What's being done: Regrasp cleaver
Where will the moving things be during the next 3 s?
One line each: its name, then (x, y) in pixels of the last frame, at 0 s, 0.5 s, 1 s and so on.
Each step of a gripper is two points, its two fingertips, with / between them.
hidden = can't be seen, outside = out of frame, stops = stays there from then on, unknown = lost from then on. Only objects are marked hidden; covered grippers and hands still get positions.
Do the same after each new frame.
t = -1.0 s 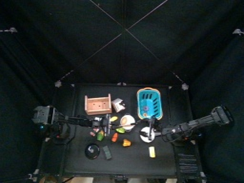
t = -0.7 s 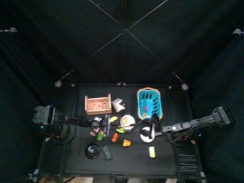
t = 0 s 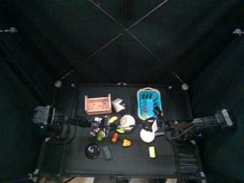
cleaver with black handle: (125, 126) (125, 126) (125, 127) (126, 131) stops
left gripper: (120, 126)/(120, 128) (120, 126)/(120, 128) (120, 126)/(120, 128) (120, 130)/(120, 131) stops
right gripper: (138, 125)/(143, 129) (143, 128)/(149, 132) (141, 130)/(149, 135) (136, 129)/(138, 134) (134, 129)/(135, 135) stops

